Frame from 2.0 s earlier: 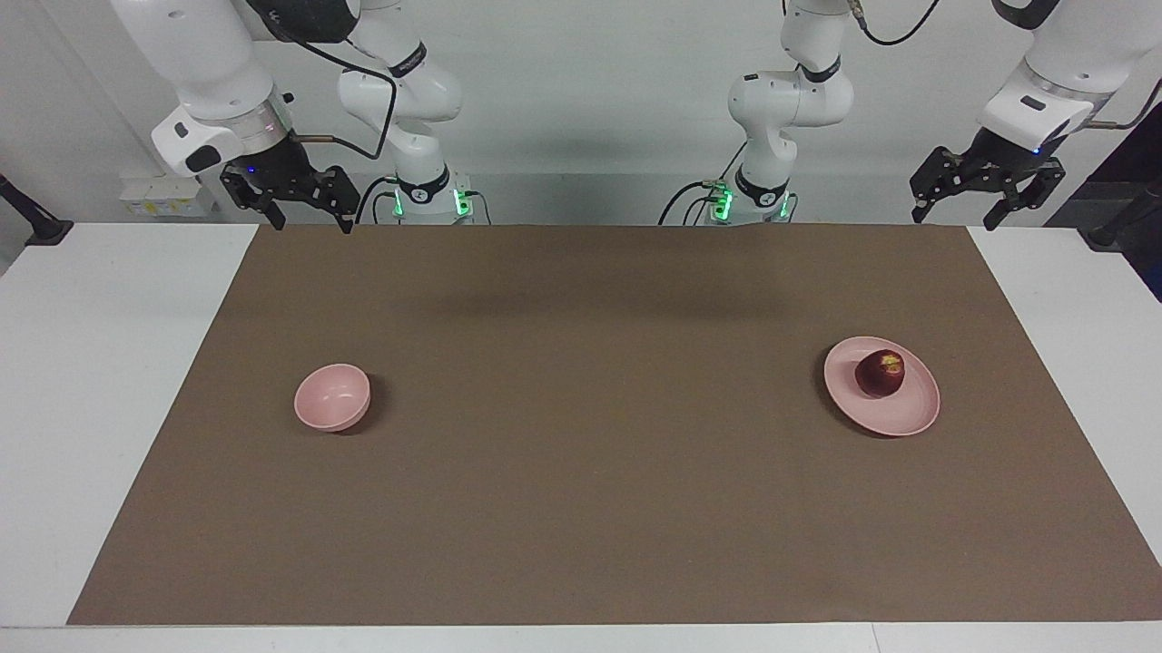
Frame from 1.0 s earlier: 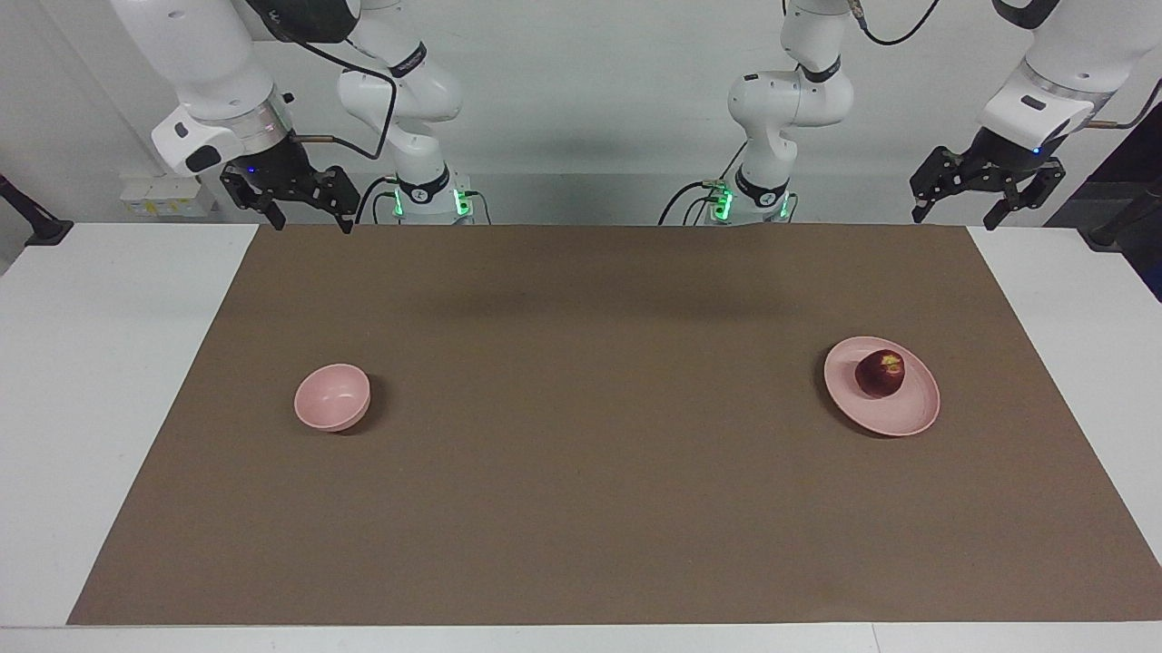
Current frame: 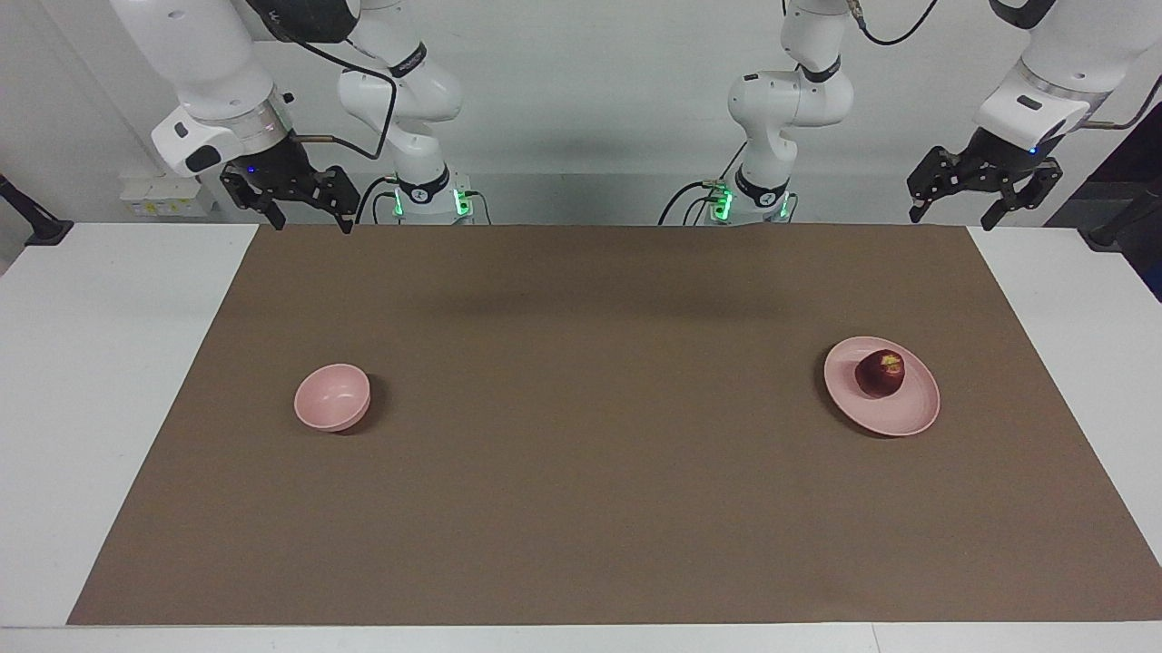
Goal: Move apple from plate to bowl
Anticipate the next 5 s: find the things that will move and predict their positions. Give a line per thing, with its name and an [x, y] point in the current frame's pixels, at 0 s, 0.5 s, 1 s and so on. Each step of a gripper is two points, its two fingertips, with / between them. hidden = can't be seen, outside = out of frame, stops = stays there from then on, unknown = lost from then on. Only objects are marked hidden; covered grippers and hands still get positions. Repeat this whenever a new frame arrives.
dark red apple: [881, 372] [881, 372] [881, 372] [881, 372] [881, 372] [881, 372] [881, 372] [882, 373] [863, 367] [803, 351] [725, 338]
robot's left gripper: [918, 218]/[985, 224] [918, 218]/[985, 224] [916, 225]/[983, 233] [901, 279]/[966, 290] [891, 314]/[949, 326] [876, 352]/[930, 362] [866, 374]/[918, 380] [868, 375]/[905, 379] [862, 371]/[900, 376] [787, 348]/[822, 358] [711, 333]/[741, 343]
robot's right gripper: [284, 224]/[347, 228] [284, 224]/[347, 228] [284, 224]/[347, 228] [284, 224]/[347, 228] [284, 224]/[346, 228] [286, 223]/[348, 227] [310, 237]/[369, 241] [370, 263]/[421, 272] [456, 272]/[494, 294] [544, 272]/[568, 306] [608, 277]/[620, 318]

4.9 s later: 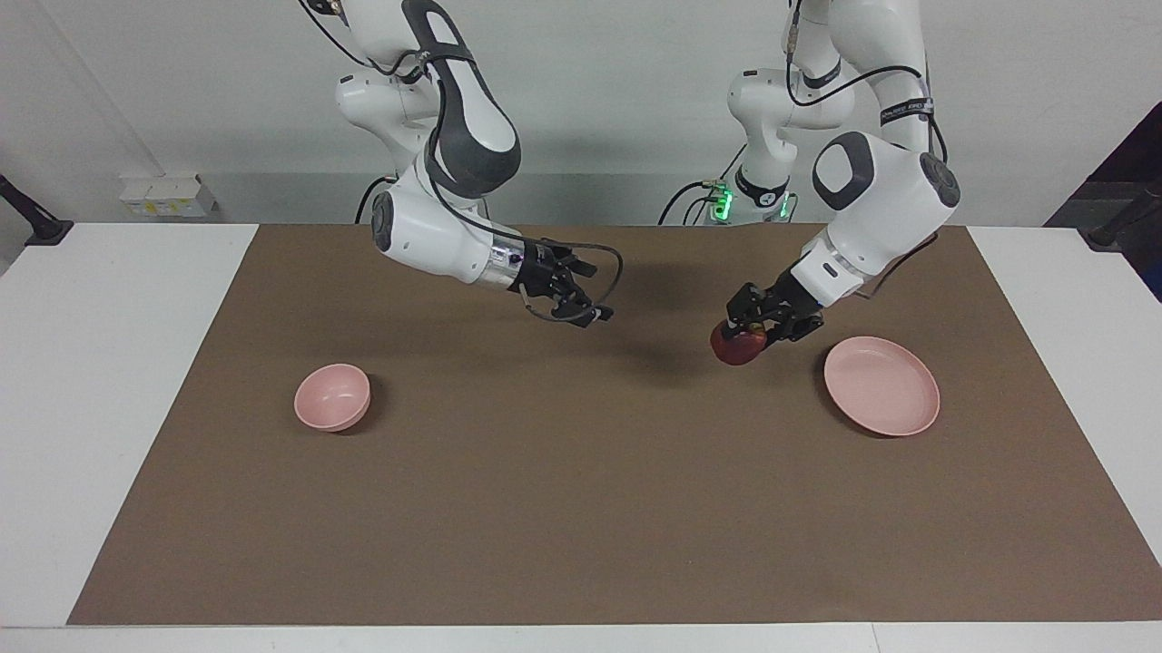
dark red apple: [737, 341] [688, 328] [661, 322] [654, 320] [654, 319] [657, 316] [648, 317] [606, 337] [533, 353] [438, 370] [348, 382]
robot's left gripper: [726, 337]/[757, 347] [679, 327]/[708, 335] [648, 318]/[678, 325] [642, 316]/[671, 323] [641, 316]/[671, 323] [638, 312]/[677, 321] [650, 316]/[694, 326] [717, 336]/[766, 346] [782, 345]/[835, 355] [848, 322]/[909, 332] [895, 267]/[963, 275]
robot's right gripper: [594, 273]/[610, 313] [625, 301]/[627, 347] [641, 305]/[646, 347] [646, 302]/[653, 342] [650, 306]/[656, 340] [654, 303]/[660, 336] [641, 308]/[652, 339] [594, 330]/[609, 359] [512, 352]/[535, 378] [433, 376]/[464, 395] [320, 389]/[356, 401]

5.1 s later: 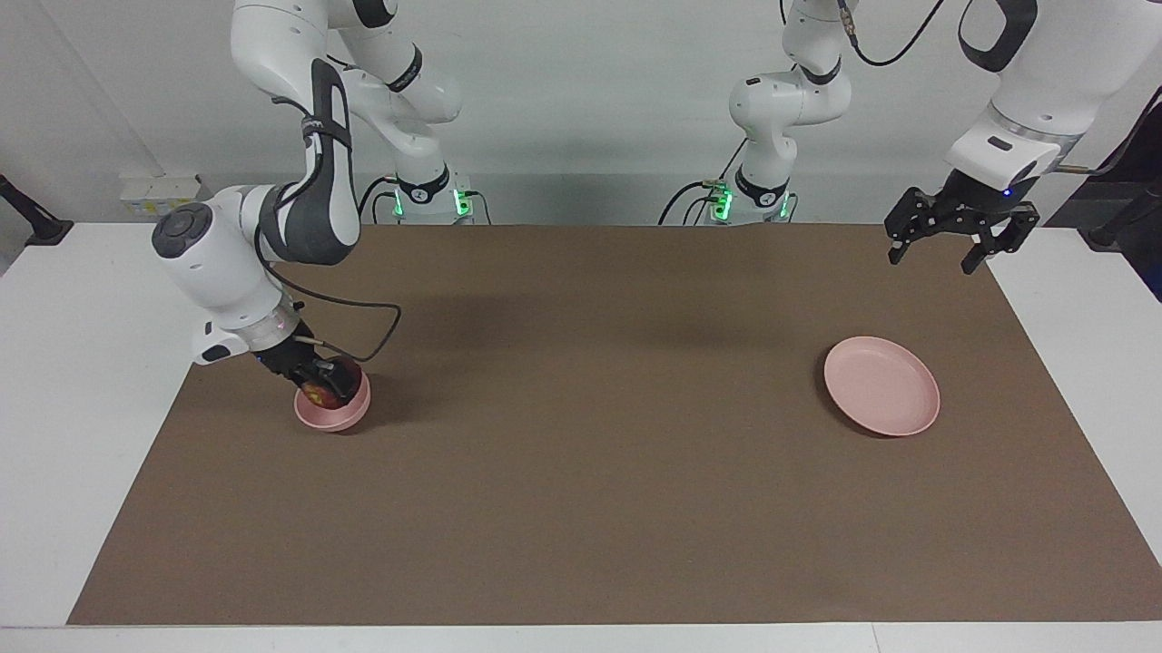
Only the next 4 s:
robot's left gripper: [896, 260]/[965, 268] [898, 244]/[967, 253] [911, 240]/[980, 247] [916, 224]/[985, 230] stops
robot's right gripper: [312, 388]/[348, 400] [309, 393]/[346, 404] [300, 393]/[345, 406] [272, 355]/[329, 358] [286, 279]/[346, 284] [281, 247]/[344, 250] [279, 230]/[342, 233] stops

